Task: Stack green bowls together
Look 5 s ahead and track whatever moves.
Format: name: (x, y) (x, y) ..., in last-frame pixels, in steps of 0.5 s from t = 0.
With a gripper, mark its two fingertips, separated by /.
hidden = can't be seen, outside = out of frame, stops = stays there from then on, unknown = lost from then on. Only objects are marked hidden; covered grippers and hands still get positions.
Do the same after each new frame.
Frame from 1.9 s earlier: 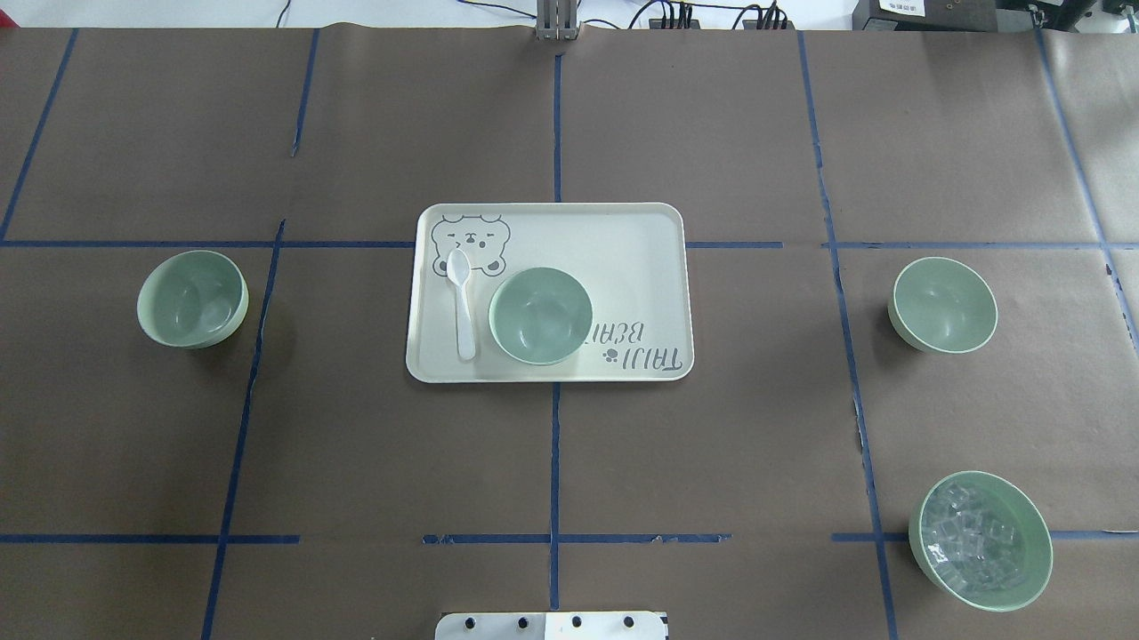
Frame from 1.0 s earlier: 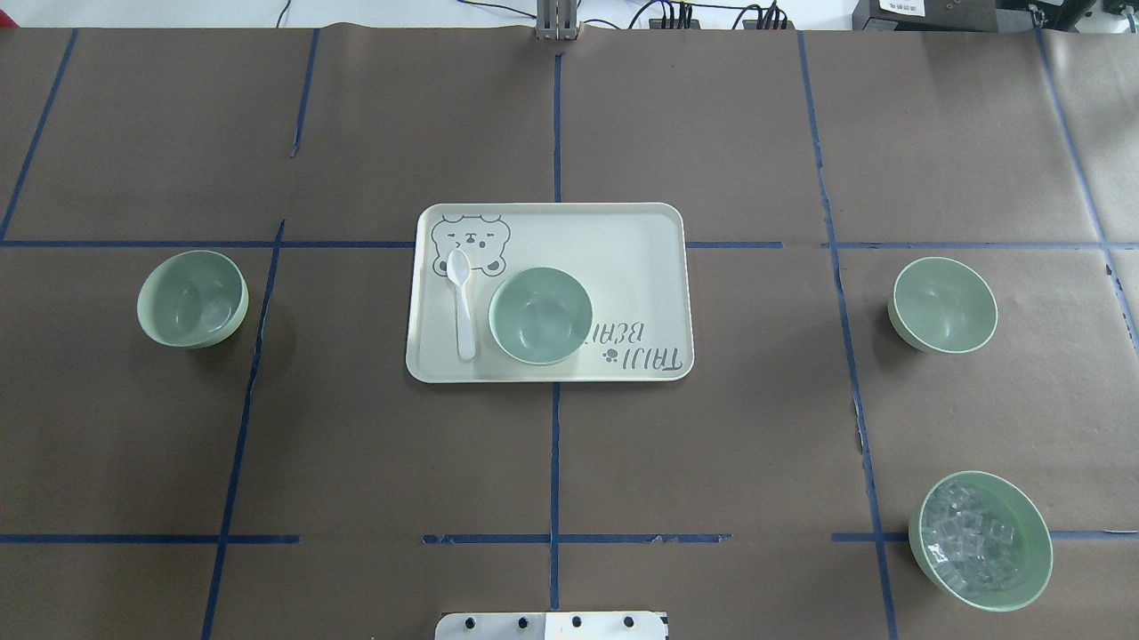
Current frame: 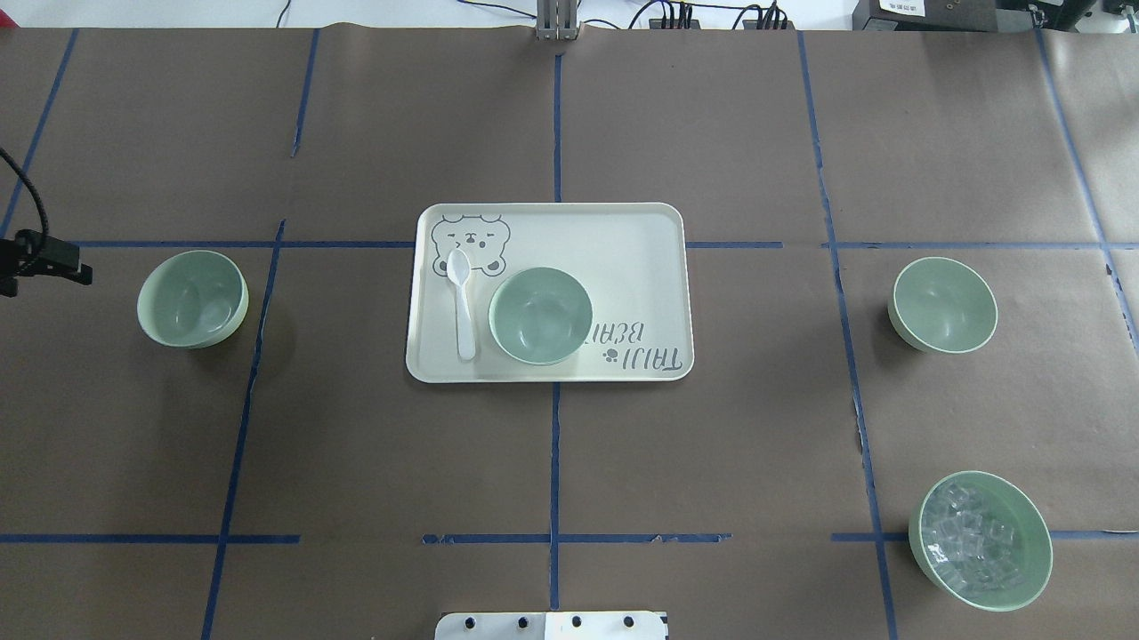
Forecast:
green bowl: (192, 299) (192, 299) (192, 299) (192, 299) (198, 307) (222, 288) (273, 248) (356, 227) (443, 238) (500, 265) (521, 283)
green bowl: (943, 304) (943, 304) (943, 304) (943, 304) (943, 304) (943, 304) (943, 304) (943, 304) (943, 302) (943, 296) (918, 260)
robot's left gripper: (37, 291)/(105, 279) (103, 302)/(168, 288) (118, 307)/(179, 295) (134, 313)/(176, 305) (155, 312)/(159, 312) (163, 319)/(167, 318) (262, 252)/(266, 251) (338, 244)/(342, 242) (417, 276)/(420, 274) (476, 307)/(479, 305) (488, 316)/(491, 314)
robot's right gripper: outside (1101, 198)/outside (1053, 214)/(1119, 216) (1032, 230)/(1097, 231) (1006, 246)/(1070, 244) (980, 271)/(1042, 266) (963, 288)/(1024, 280) (959, 304)/(1013, 295) (969, 307)/(981, 305) (984, 279)/(987, 279) (1007, 243)/(1010, 243)

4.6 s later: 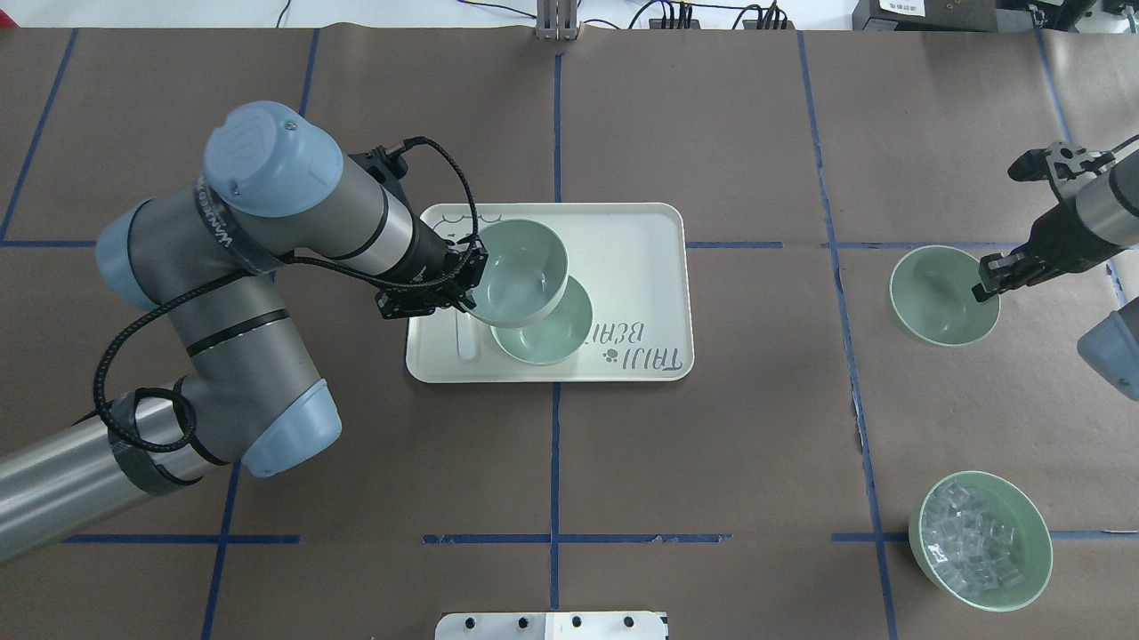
green bowl: (514, 272) (524, 287) (533, 302) (539, 313) stops
green bowl: (943, 295) (910, 249) (878, 202) (799, 186) (604, 246) (544, 275) (537, 297) stops
robot's left gripper: (483, 310)/(486, 308) (489, 318)/(492, 316) (463, 337)/(514, 311) (389, 275)/(457, 249) (236, 177)/(315, 160) (134, 155)/(219, 148) (123, 154)/(208, 149) (120, 155)/(206, 150) (63, 153)/(150, 153) outside outside
robot's right gripper: (992, 266)/(995, 266) (1009, 239)/(1011, 239) (988, 209)/(990, 209) (825, 189)/(828, 189) (647, 253)/(651, 253) (587, 279)/(590, 279) (581, 290)/(587, 291) (563, 288)/(619, 291) (673, 230)/(745, 229) (878, 193)/(949, 173) (1122, 186)/outside

